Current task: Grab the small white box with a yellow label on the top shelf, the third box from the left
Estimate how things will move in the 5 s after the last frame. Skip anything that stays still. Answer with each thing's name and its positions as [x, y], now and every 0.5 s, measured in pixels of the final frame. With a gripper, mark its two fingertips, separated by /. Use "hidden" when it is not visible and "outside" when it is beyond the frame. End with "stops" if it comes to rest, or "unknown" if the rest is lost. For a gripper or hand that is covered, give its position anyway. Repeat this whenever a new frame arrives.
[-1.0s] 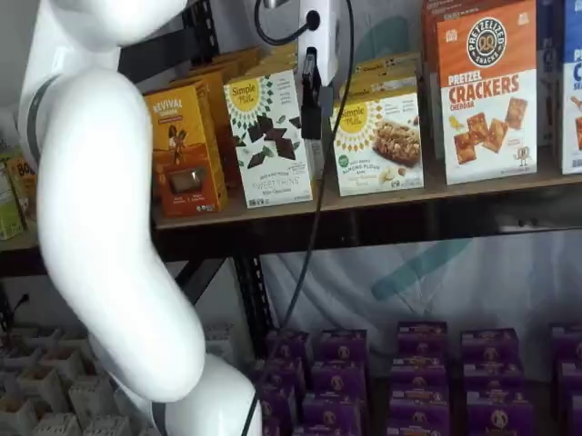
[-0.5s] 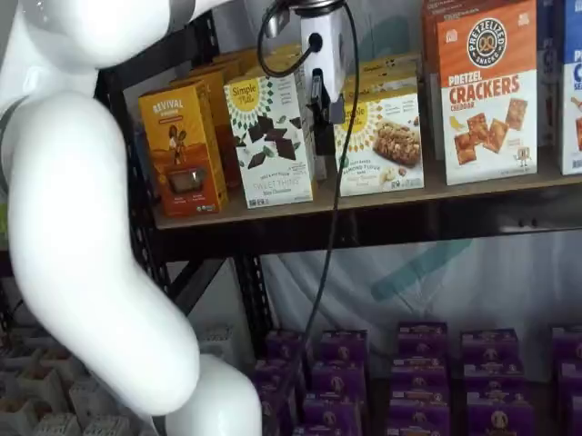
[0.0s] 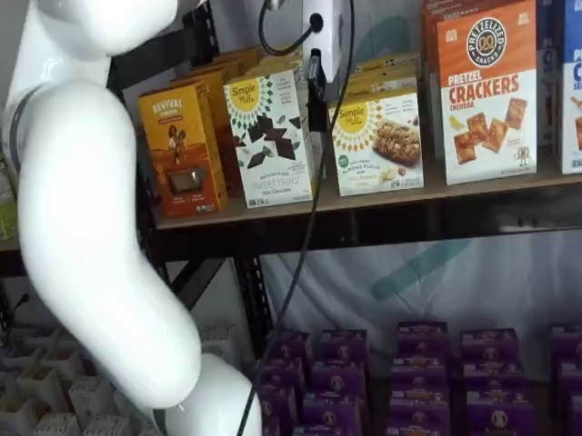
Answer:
gripper: [319, 128]/[330, 97] [339, 118]/[347, 83] [357, 126]/[363, 98] [364, 141]/[369, 117] [361, 140]/[367, 117] [361, 137]/[366, 118] [361, 134]/[365, 119] [362, 133]/[365, 120] [362, 133]/[365, 122] [362, 134]/[365, 125] [355, 129]/[358, 121]

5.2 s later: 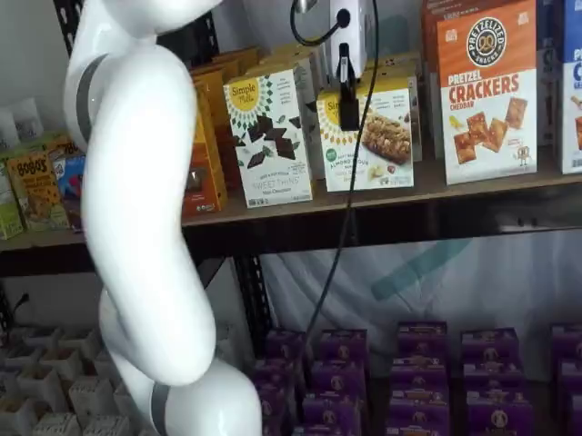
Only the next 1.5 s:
white and yellow almond flour bar box: [366, 136] [359, 142] [344, 154] [331, 169]
gripper: [351, 125]/[354, 117] [343, 128]/[347, 120] [325, 140]/[329, 132] [313, 155]/[318, 147]

